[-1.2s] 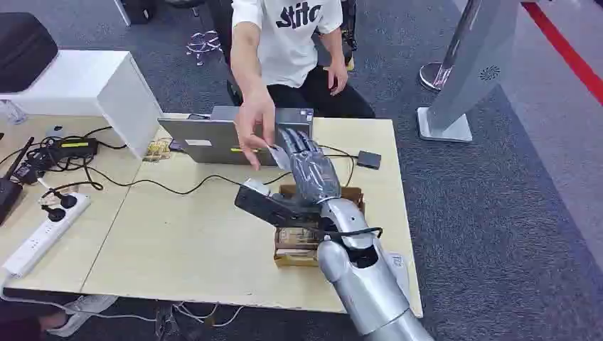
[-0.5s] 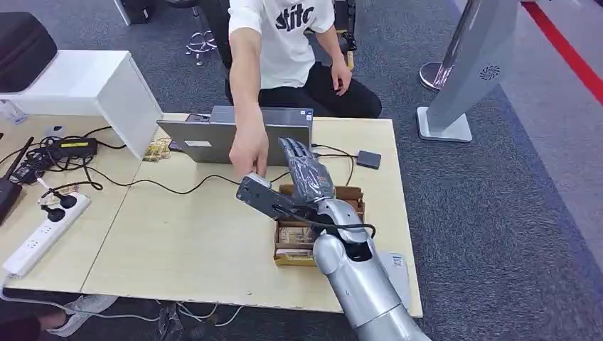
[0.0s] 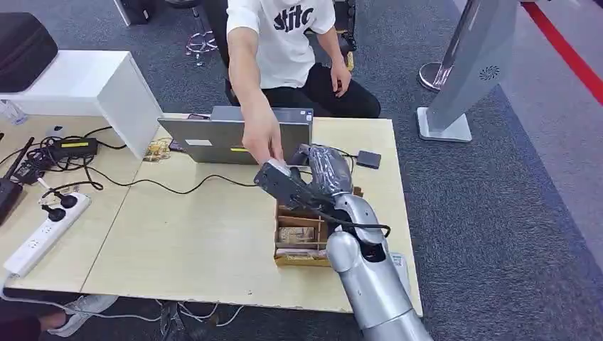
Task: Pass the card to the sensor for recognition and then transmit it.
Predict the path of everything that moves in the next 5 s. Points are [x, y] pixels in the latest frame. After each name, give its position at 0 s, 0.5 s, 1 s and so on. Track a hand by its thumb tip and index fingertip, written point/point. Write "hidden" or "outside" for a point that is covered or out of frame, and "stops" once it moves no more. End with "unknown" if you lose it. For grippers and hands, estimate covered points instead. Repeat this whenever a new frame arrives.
white card: hidden [348, 134] [396, 151] [425, 227] [402, 251] [385, 257] [386, 229] [346, 178] [261, 153] [261, 146] [270, 121]
robot hand: [293, 169]/[301, 149] [352, 142]/[352, 125] [400, 159]/[401, 143] [427, 232]/[431, 220] [403, 256]/[405, 242] [387, 262]/[385, 247] [386, 233]/[385, 219] [344, 181]/[347, 167] [262, 158]/[263, 141] [260, 153]/[261, 133] [297, 187]/[303, 150]
human hand on the left: [281, 160]/[276, 166] [227, 57]/[221, 63] [181, 116]/[172, 120] [183, 115]/[173, 119] [184, 113]/[173, 119] [188, 110]/[177, 119] [180, 110]/[171, 117] [201, 117]/[190, 128] [257, 139]/[241, 153] [253, 136]/[250, 151] [243, 120]/[242, 133]
human hand on the right: [335, 90]/[337, 96] [331, 87]/[334, 94] [334, 63]/[343, 74] [325, 70]/[331, 83] [323, 74]/[327, 87] [324, 74]/[327, 87] [321, 78]/[325, 89] [312, 91]/[318, 99] [303, 106]/[310, 113] [307, 106]/[313, 114] [299, 94]/[302, 103]

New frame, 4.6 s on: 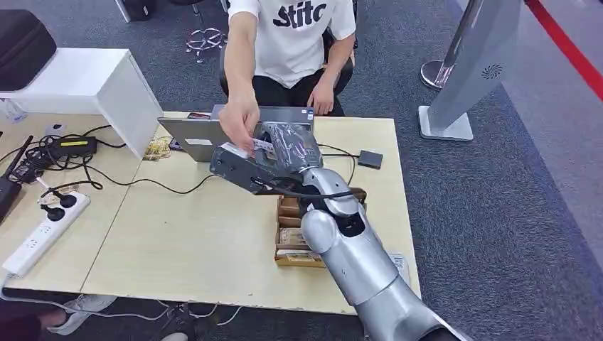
white card: [261, 145] [273, 115] [284, 84] [291, 85] [296, 94] [291, 95] [292, 93] [289, 90] [285, 88] hidden hidden
tan printed card: hidden hidden [339, 253] [339, 253] [339, 253] [339, 253] [339, 253] [340, 250] [341, 241] [301, 194] [253, 141]
robot hand: [259, 152]/[260, 132] [306, 196]/[313, 154] [353, 241]/[366, 176] [359, 262]/[358, 199] [354, 278]/[335, 222] [350, 279]/[328, 226] [349, 277]/[329, 227] [345, 264]/[334, 231] [342, 246]/[340, 230] [301, 197]/[302, 177] [260, 162]/[262, 127]
human hand on the left: [253, 136]/[252, 151] [241, 116]/[240, 128] [229, 97]/[228, 106] [207, 109]/[201, 119] [182, 128]/[170, 141] [176, 132]/[163, 145] [176, 130]/[164, 144] [173, 122]/[160, 136] [181, 97]/[171, 111] [244, 108]/[224, 126] [251, 124]/[237, 141]
human hand on the right: [308, 106]/[314, 114] [297, 91]/[299, 101] [286, 76]/[284, 87] [284, 81]/[285, 93] [284, 91]/[290, 103] [284, 92]/[291, 105] [285, 91]/[280, 103] [285, 90]/[281, 104] [284, 92]/[286, 105] [287, 101]/[293, 110] [299, 105]/[305, 113]

